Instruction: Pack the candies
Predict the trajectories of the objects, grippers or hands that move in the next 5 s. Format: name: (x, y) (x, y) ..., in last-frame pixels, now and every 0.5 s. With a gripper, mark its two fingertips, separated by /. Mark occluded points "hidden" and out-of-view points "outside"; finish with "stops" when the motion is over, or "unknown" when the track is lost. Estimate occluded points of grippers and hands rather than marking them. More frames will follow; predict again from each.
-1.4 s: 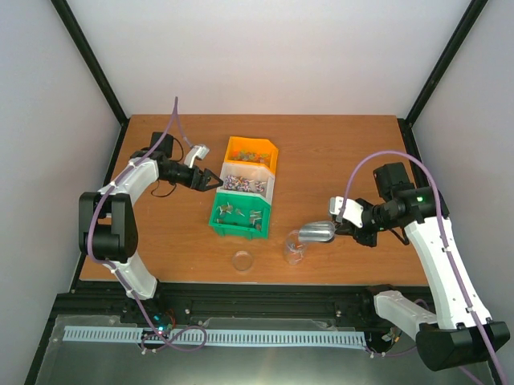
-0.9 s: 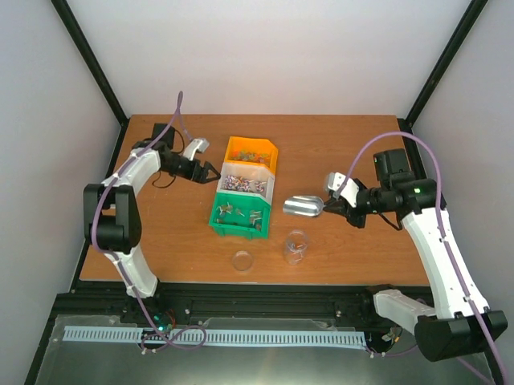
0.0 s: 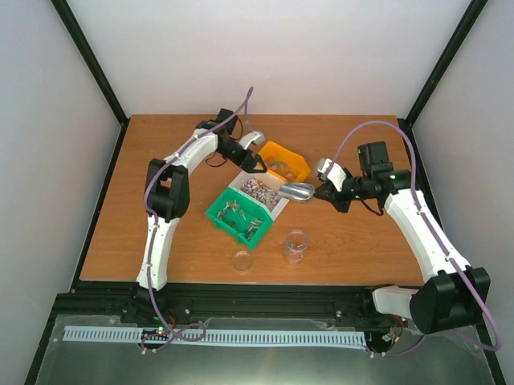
metal scoop: (304, 192) (296, 193) (288, 195) (280, 196) (271, 193) (262, 189) (256, 185) (255, 187) (256, 190) (258, 190) (269, 182)
joined orange, white and green candy bins: (258, 194) (258, 194) (258, 194) (258, 194) (253, 192) (248, 189) (242, 188) stops
robot's left gripper: (255, 164)/(266, 171) (240, 165)/(254, 174) (233, 174)/(248, 183) (234, 175)/(249, 184) (236, 178)/(249, 185) (234, 177)/(245, 183) (230, 175)/(238, 179) (228, 176)/(235, 178) (226, 175)/(234, 176) (221, 169)/(231, 170) (221, 169)/(231, 171)
robot's right gripper: (315, 195)/(316, 193) (298, 199)/(299, 198) (294, 198)/(295, 197) (287, 196)/(288, 195) (278, 193)/(278, 192) (267, 191)/(268, 190) (260, 188)/(261, 186) (259, 193)/(260, 192) (256, 192)/(257, 191) (264, 194)/(265, 193) (275, 187)/(276, 186)

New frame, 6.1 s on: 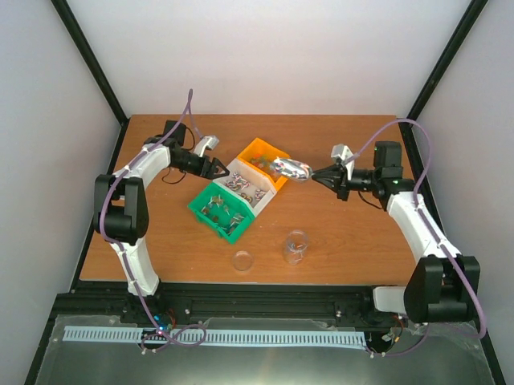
metal scoop: (300, 171) (321, 204) (327, 226) (329, 235) (329, 238) (327, 237) (325, 236) (323, 233) (323, 232) (322, 231) (308, 207)
robot's right gripper: (313, 176)/(313, 175) (343, 207)/(344, 205) (342, 232)/(342, 230) (345, 238)/(345, 236) (344, 238)/(344, 237) (342, 238)/(342, 236) (338, 235)/(339, 234) (338, 234)/(338, 232) (336, 231)/(336, 229) (336, 231)/(336, 229) (326, 208)/(327, 206)

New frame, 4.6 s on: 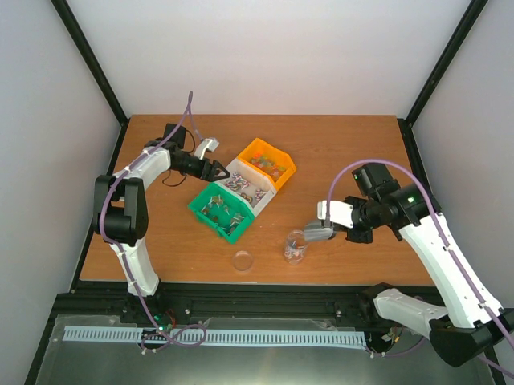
metal scoop: (323, 229) (302, 199) (280, 190) (263, 191) (255, 191) (250, 188) (250, 191) (249, 191) (252, 188) (258, 185) (261, 179)
robot's left gripper: (219, 172)/(229, 175) (218, 174)/(229, 177) (216, 178)/(227, 181) (216, 179)/(227, 182) (218, 181)/(228, 183) (220, 183)/(230, 186) (221, 183)/(230, 186) (220, 186)/(230, 188) (219, 184)/(229, 185) (220, 181)/(229, 182) (218, 179)/(227, 179)
robot's right gripper: (336, 228)/(336, 227) (317, 198)/(318, 197) (281, 192)/(282, 191) (270, 190)/(270, 189) (258, 193)/(259, 192) (251, 192)/(252, 191) (251, 194)/(251, 193) (252, 193)/(253, 192) (259, 193)/(259, 192) (266, 193)/(267, 192) (271, 178)/(271, 177)

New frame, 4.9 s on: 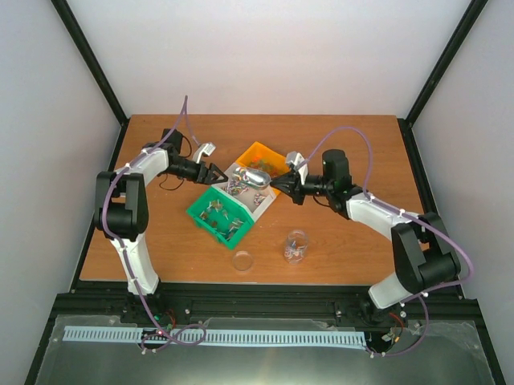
metal scoop: (260, 179) (269, 176) (303, 194) (318, 222) (323, 235) (326, 235) (327, 236) (325, 234) (324, 232) stops
robot's right gripper: (271, 183)/(271, 182) (279, 181)/(279, 179) (317, 192)/(318, 191) (334, 223)/(334, 221) (338, 236)/(338, 234) (341, 239)/(341, 237) (342, 236)/(342, 235) (337, 235)/(337, 233) (336, 232)/(337, 231) stops

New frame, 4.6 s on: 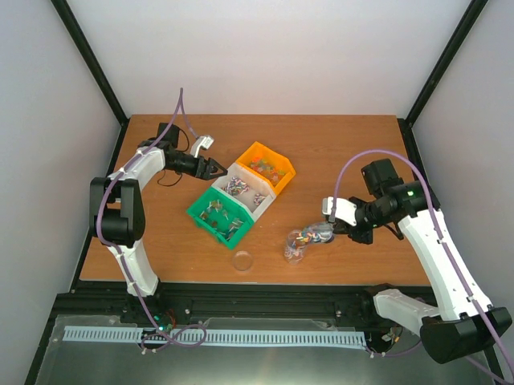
metal scoop: (323, 232) (322, 229) (321, 225) (308, 185) (323, 160) (323, 168) (327, 175) (332, 181) stops
robot's left gripper: (217, 170)/(227, 173) (217, 170)/(227, 173) (217, 170)/(227, 172) (213, 166)/(225, 170) (209, 166)/(224, 171) (195, 158)/(215, 166) (195, 158)/(215, 168) (203, 168)/(217, 182) (232, 212)/(236, 234) (243, 237)/(241, 258) (248, 248)/(245, 260)
robot's right gripper: (335, 231)/(335, 230) (334, 230)/(334, 228) (334, 225)/(334, 224) (322, 188)/(323, 187) (330, 165)/(332, 164) (328, 174)/(329, 173) (329, 180)/(334, 178) (322, 182)/(337, 176) (315, 175)/(334, 160) (317, 185)/(335, 164) (317, 187)/(334, 167)

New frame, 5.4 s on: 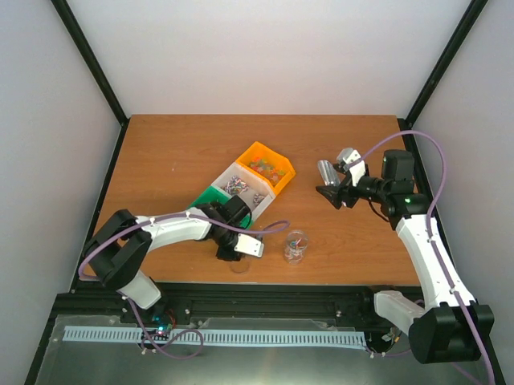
clear round lid: (240, 263) (247, 239) (251, 236) (251, 234) (251, 231) (248, 228) (265, 213) (292, 200) (303, 199) (307, 200) (310, 200)
robot's left gripper: (244, 256)/(244, 256) (251, 233)/(251, 233) (256, 231)/(255, 232) (259, 227)/(259, 228) (260, 227)/(259, 227) (261, 226)/(260, 226) (262, 211)/(257, 219) (251, 169)/(259, 198) (286, 173)/(286, 207) (299, 189)/(294, 218) (304, 191)/(299, 218)
robot's right gripper: (317, 188)/(334, 167) (299, 208)/(301, 179) (274, 227)/(269, 205) (266, 240)/(259, 222) (261, 234)/(257, 224) (260, 226)/(258, 219) (267, 220)/(266, 214) (304, 197)/(305, 194) (309, 204)/(309, 203) stops

